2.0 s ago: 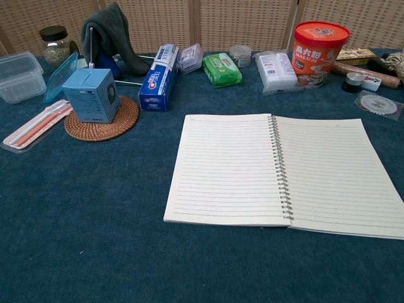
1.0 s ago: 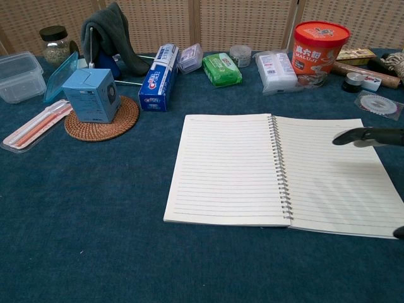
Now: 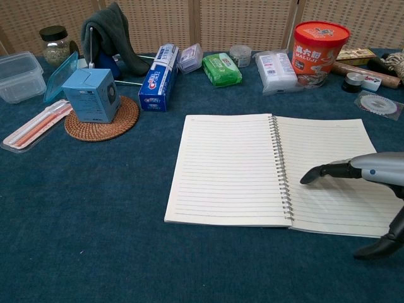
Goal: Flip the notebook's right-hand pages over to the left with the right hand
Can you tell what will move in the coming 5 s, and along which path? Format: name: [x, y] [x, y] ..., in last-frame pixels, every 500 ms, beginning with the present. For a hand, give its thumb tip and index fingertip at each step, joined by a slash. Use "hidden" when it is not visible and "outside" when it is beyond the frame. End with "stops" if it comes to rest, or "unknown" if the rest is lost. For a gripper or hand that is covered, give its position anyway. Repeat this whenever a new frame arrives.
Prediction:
white spiral notebook: [286, 175] [307, 186] [326, 193] [333, 198] [340, 203] [365, 214] [382, 221] stops
five-fingered robot hand: [355, 255]/[301, 182] [392, 278]/[328, 197] [403, 278]/[367, 200] [403, 243]/[355, 167] [403, 260]/[361, 182] [403, 283]/[396, 206] outside outside outside outside outside

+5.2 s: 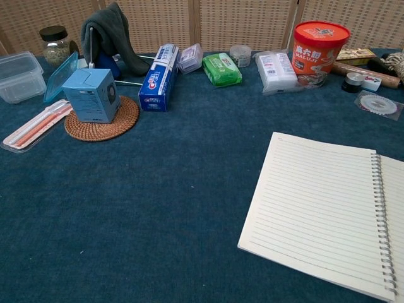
white spiral notebook: [385, 223] [385, 223] [380, 221] [364, 209] [331, 189] [290, 167] [240, 152] [208, 150] [199, 153] [197, 157] [198, 165]
five-fingered robot hand: outside outside outside outside outside [403, 155]/[367, 61] [323, 125]/[296, 29] [248, 118]/[233, 28] [215, 117]/[197, 51] [203, 122]/[181, 78] [205, 143]/[185, 86]

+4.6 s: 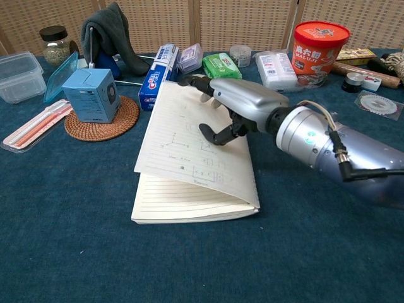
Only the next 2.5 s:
white spiral notebook: [197, 157] [199, 167] stops
five-fingered robot hand: [201, 125]/[178, 83] [206, 148]/[187, 87] [238, 134]/[213, 63] [310, 126]/[283, 44] [389, 125]/[365, 39] outside

